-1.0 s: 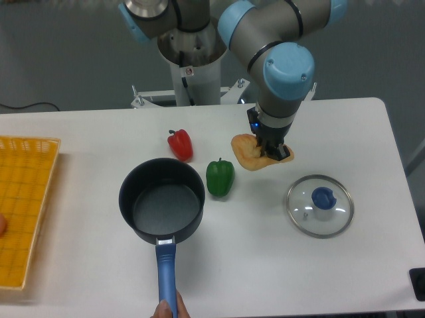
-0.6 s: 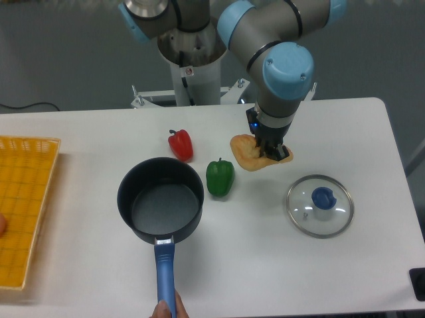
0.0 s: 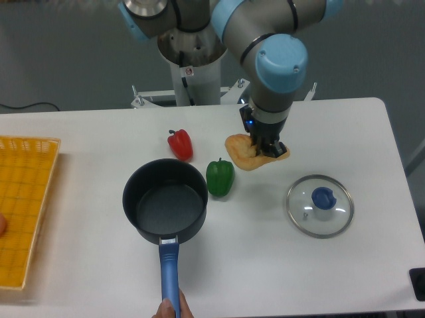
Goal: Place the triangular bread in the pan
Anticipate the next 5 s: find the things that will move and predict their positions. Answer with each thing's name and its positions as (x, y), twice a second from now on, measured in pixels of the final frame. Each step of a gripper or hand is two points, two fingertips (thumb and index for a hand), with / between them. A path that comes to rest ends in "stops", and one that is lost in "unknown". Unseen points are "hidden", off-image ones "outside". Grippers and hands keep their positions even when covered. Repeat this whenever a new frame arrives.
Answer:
triangular bread: (253, 152) (225, 162) (211, 154) (197, 155) (186, 159) (181, 172) (177, 184) (177, 193) (182, 198) (187, 203) (191, 207)
black pan with blue handle: (165, 213) (161, 215) (158, 216) (172, 213) (183, 210) stops
human hand: (166, 300)/(180, 290) (165, 300)/(179, 291) (163, 300)/(177, 290) (172, 297)/(186, 288) (179, 295)/(193, 286) stops
gripper: (261, 151)/(256, 144) (232, 161)/(225, 154) (222, 152)/(215, 145) (209, 145)/(200, 138) (195, 156)/(184, 150) (195, 173)/(184, 166) (192, 183)/(179, 176) (188, 187)/(175, 179) (190, 186)/(176, 178) (193, 188)/(175, 177) (201, 190)/(170, 173)

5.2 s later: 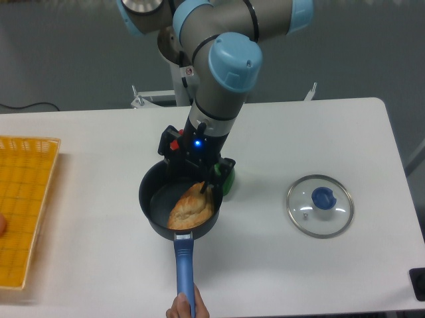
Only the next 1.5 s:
triangular bread: (192, 208) (213, 216) (227, 224) (209, 223)
black pan with blue handle: (181, 210) (204, 217) (218, 223) (199, 220)
human hand: (181, 295)/(195, 286) (199, 297)/(213, 290) (193, 296)/(208, 293) (154, 287)/(171, 285)
gripper: (201, 189)/(170, 172) (230, 179)/(196, 155) (271, 151)/(240, 124) (297, 136)/(279, 104)

